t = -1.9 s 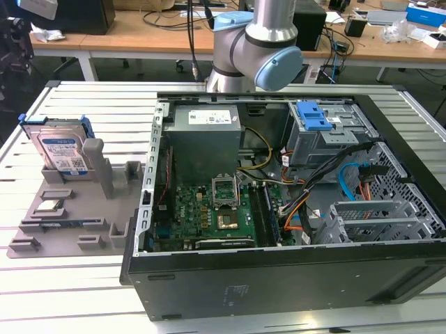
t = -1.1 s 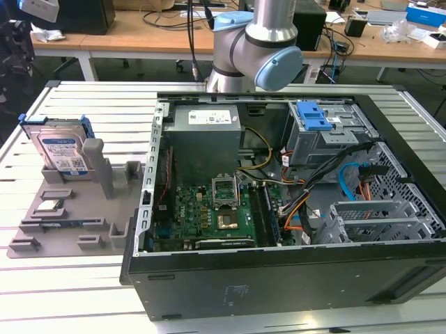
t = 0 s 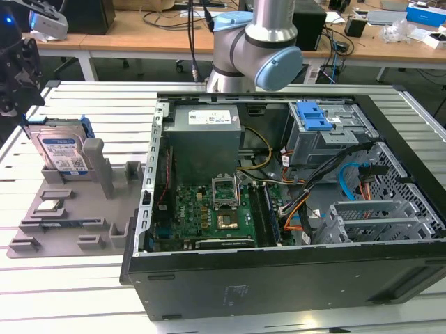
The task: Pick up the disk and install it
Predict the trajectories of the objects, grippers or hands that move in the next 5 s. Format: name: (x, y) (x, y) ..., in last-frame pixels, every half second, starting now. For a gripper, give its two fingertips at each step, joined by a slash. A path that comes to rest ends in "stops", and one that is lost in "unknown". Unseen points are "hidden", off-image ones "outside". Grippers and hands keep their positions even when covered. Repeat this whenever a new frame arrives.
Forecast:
gripper: (38, 107)/(23, 126) (38, 109)/(26, 127) (44, 111)/(33, 129) (45, 113)/(35, 131) (52, 121)/(43, 139) (55, 127)/(46, 145) (56, 127)/(47, 145) (61, 128)/(52, 146) (61, 128)/(52, 146) (61, 132)/(52, 150) (62, 133)/(53, 151)

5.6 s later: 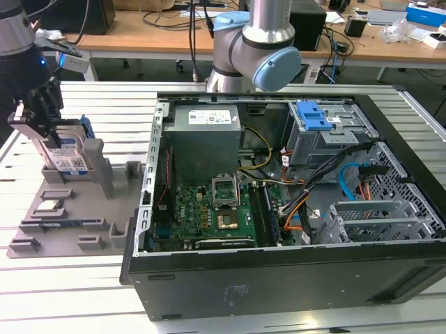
hard disk in blue caddy: (62, 146) (62, 146) (63, 145) (63, 145) (62, 144) (62, 143) (62, 142) (61, 140) (60, 137) (59, 135) (59, 133)
gripper: (61, 135)/(54, 150) (60, 139)/(56, 148) (60, 139)/(56, 148) (60, 139)/(56, 148) (60, 139)/(56, 148) (59, 137)/(55, 146) (58, 134)/(53, 144) (57, 132)/(52, 142) (56, 129)/(51, 139) (55, 126)/(50, 136) (54, 124)/(48, 134)

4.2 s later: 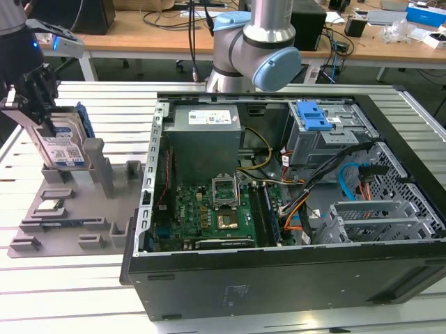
hard disk in blue caddy: (60, 136) (59, 134) (58, 132) (57, 131) (56, 127) (54, 123) (52, 118) (50, 114) (48, 109) (46, 104) (45, 99)
gripper: (55, 128)/(50, 137) (54, 125)/(49, 135) (53, 124)/(48, 133) (53, 122)/(47, 132) (51, 119)/(46, 128) (48, 113)/(43, 122) (46, 108)/(40, 117) (43, 103)/(38, 112) (41, 98)/(35, 107) (39, 93)/(32, 102) (36, 88)/(30, 97)

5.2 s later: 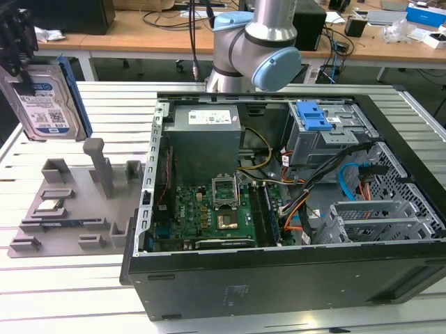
hard disk in blue caddy: (44, 97) (41, 89) (39, 84) (36, 78) (34, 72) (31, 65) (29, 60) (27, 54) (24, 48) (21, 41) (18, 33)
gripper: (35, 86)/(29, 95) (32, 79)/(26, 88) (30, 74)/(23, 83) (25, 65)/(18, 73) (22, 58)/(15, 66) (19, 52)/(11, 60) (17, 46)/(9, 54) (14, 40)/(6, 48) (11, 33)/(2, 41) (8, 26)/outside (4, 18)/outside

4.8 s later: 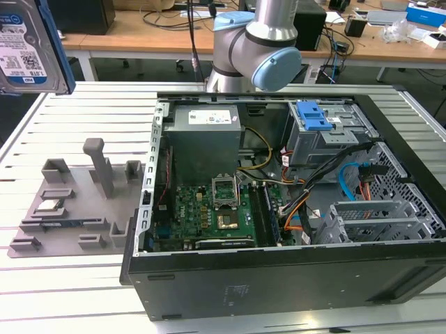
hard disk in blue caddy: (19, 36) (16, 29) (15, 24) (15, 24) (15, 24) (16, 24) (17, 21) (18, 18) (19, 15) (19, 11) (18, 7)
gripper: (5, 21)/outside (2, 14)/outside outside outside outside outside outside outside outside outside outside

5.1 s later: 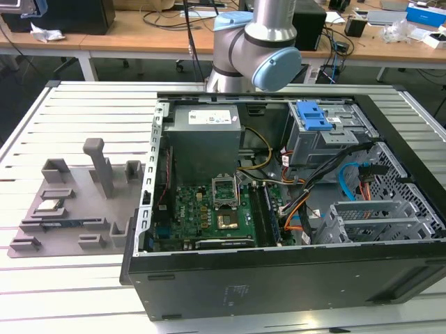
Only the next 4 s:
hard disk in blue caddy: (18, 6) (19, 5) (20, 5) (21, 5) (21, 6) (22, 9) (22, 12) (23, 15) (24, 18)

